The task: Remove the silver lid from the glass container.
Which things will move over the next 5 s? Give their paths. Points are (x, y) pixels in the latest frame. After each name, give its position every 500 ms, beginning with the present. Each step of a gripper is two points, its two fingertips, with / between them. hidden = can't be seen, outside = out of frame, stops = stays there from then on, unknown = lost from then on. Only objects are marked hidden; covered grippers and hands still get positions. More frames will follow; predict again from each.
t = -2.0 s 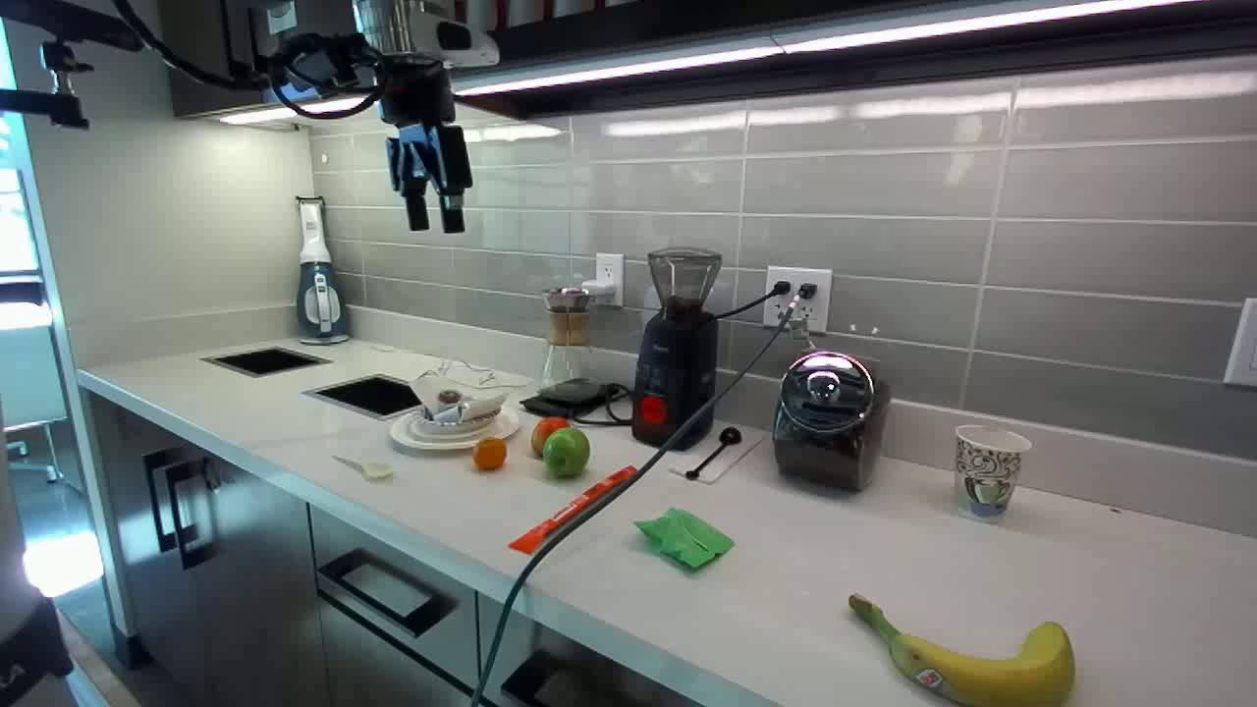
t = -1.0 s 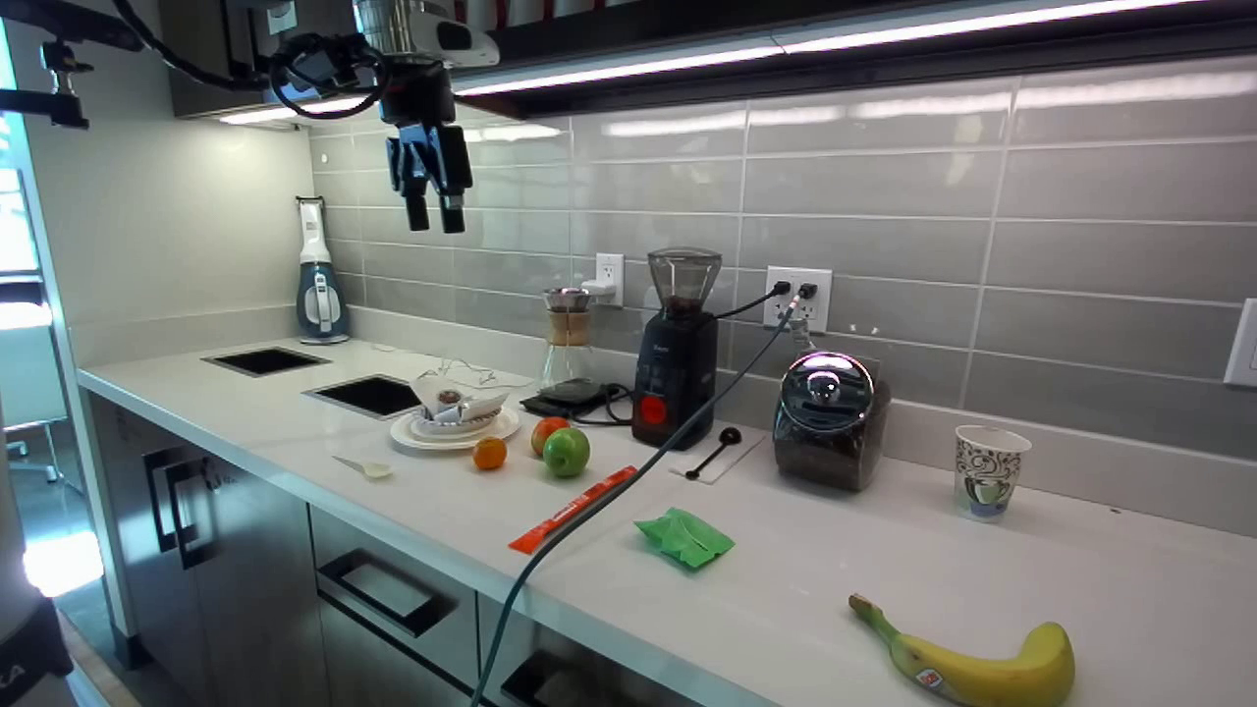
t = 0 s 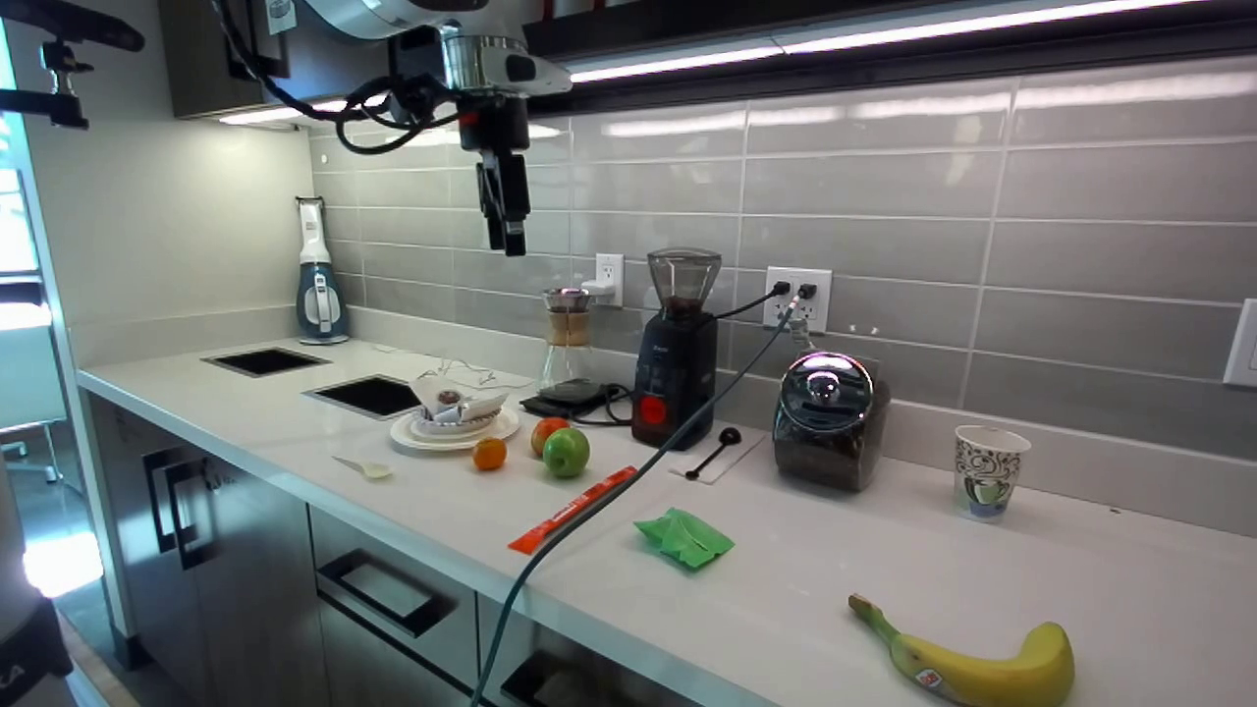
gripper: (519, 255)/(503, 249) (557, 251)/(537, 245) (597, 243)/(570, 231) (625, 255)/(595, 241) (715, 292)/(690, 275) (747, 315)/(727, 295) (747, 312)/(727, 292) (777, 323)/(747, 301) (810, 327)/(766, 307) (833, 346)/(781, 328) (841, 374)/(789, 356)

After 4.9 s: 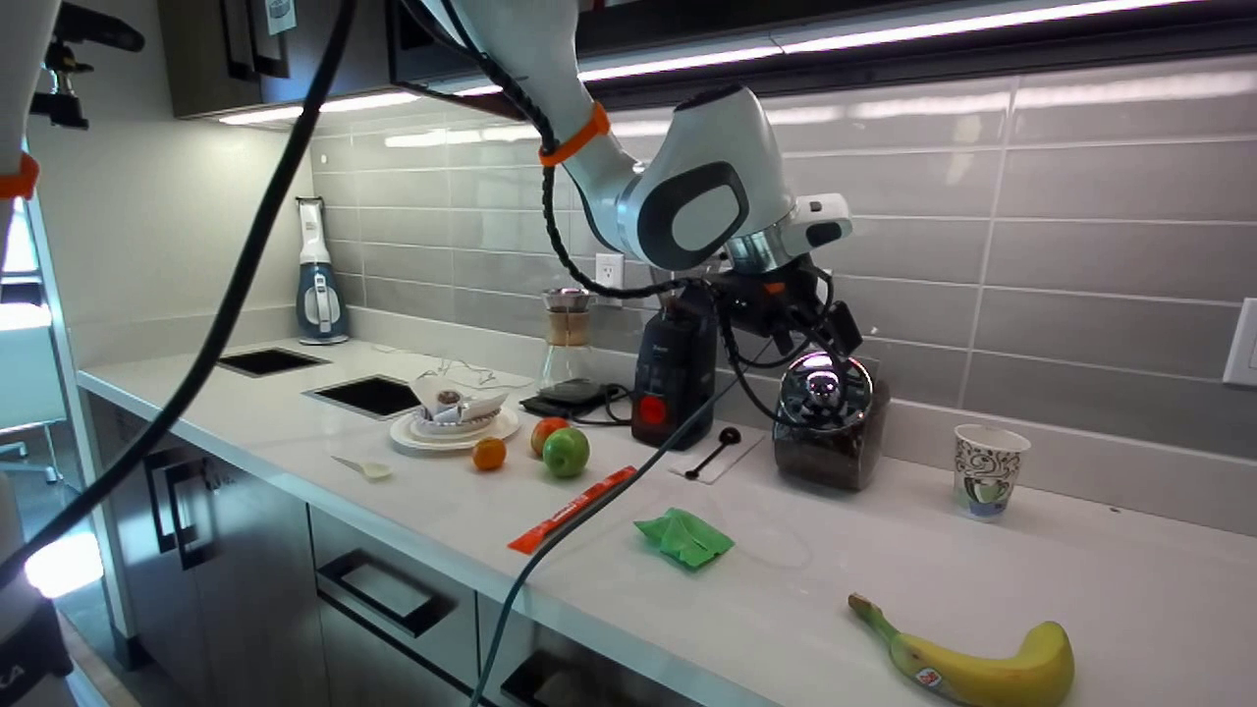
gripper: (842, 371)/(789, 353) (838, 382)/(787, 364) (847, 383)/(796, 366) (843, 386)/(800, 371) (847, 389)/(801, 371) (837, 392)/(809, 380) (835, 388)/(821, 382) (839, 388)/(825, 381) (854, 383)/(815, 364) (866, 382)/(817, 357) (885, 378)/(830, 355)

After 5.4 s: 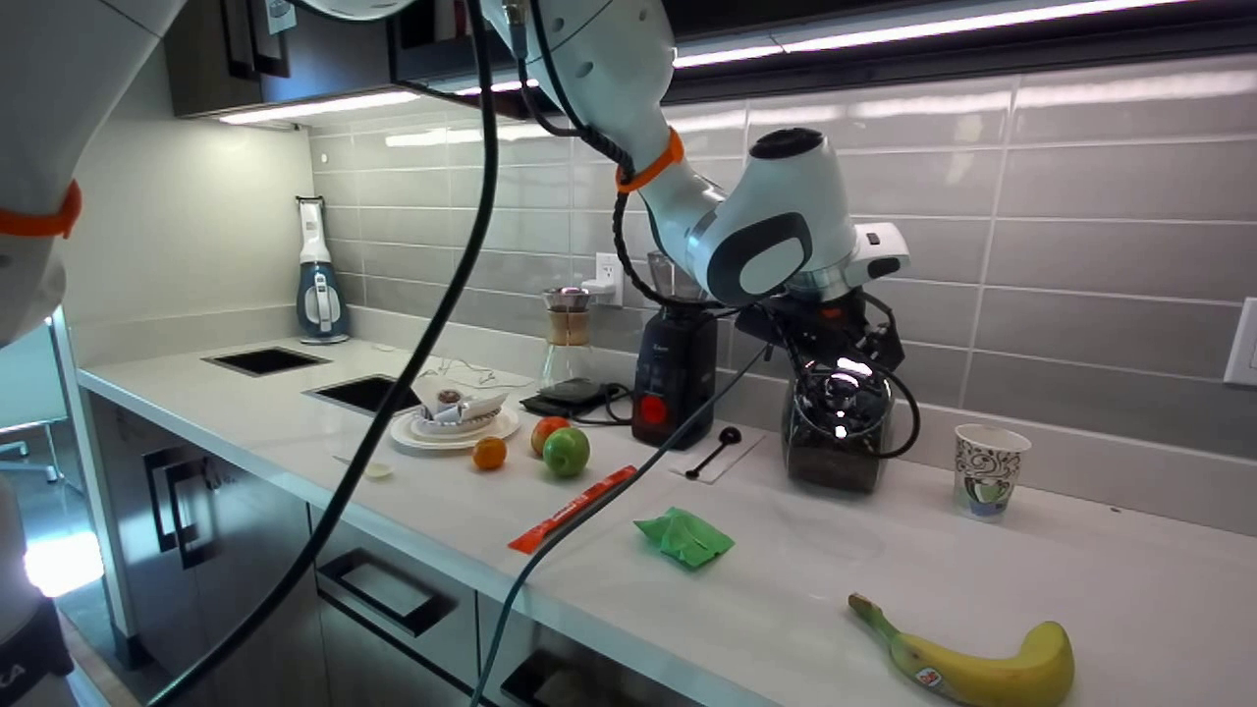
silver lid: (841, 397) (840, 397) (839, 397) (838, 396) (837, 395) (838, 395) (843, 394) (860, 391) (877, 388) (886, 404) (886, 442)
gripper: (879, 380)/(823, 359) (870, 387)/(812, 368) (870, 394)/(813, 375) (856, 395)/(825, 384) (858, 398)/(819, 383) (854, 397)/(827, 386) (857, 394)/(830, 384) (870, 385)/(842, 375) (881, 390)/(853, 379) (903, 388)/(873, 377) (912, 416)/(880, 405)

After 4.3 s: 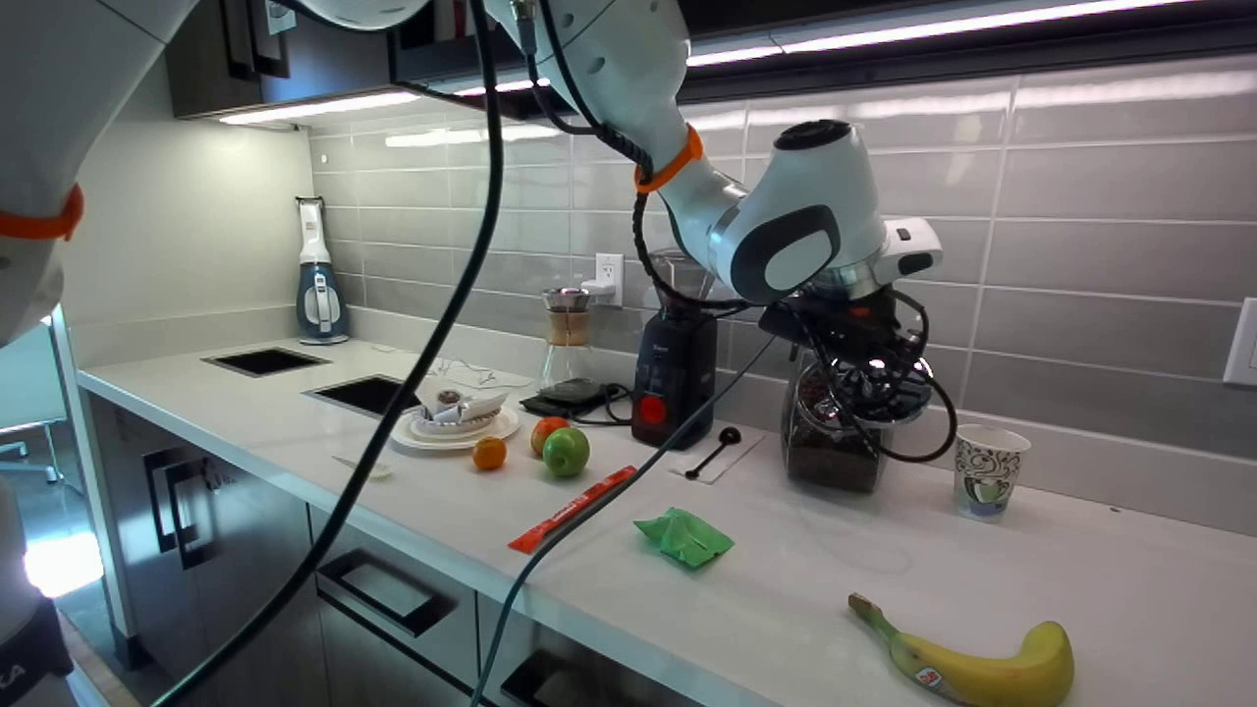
silver lid: (886, 387) (886, 424) (886, 462) (886, 498) (885, 523) (884, 547) (886, 565) stops
gripper: (896, 383)/(867, 373) (909, 397)/(878, 386) (909, 444)/(877, 432) (906, 491)/(876, 478) (903, 527)/(875, 512) (904, 545)/(875, 529) (909, 554)/(869, 531) (929, 528)/(870, 498) (974, 457)/(908, 434) (1000, 403)/(927, 389) (970, 383)/(899, 379)

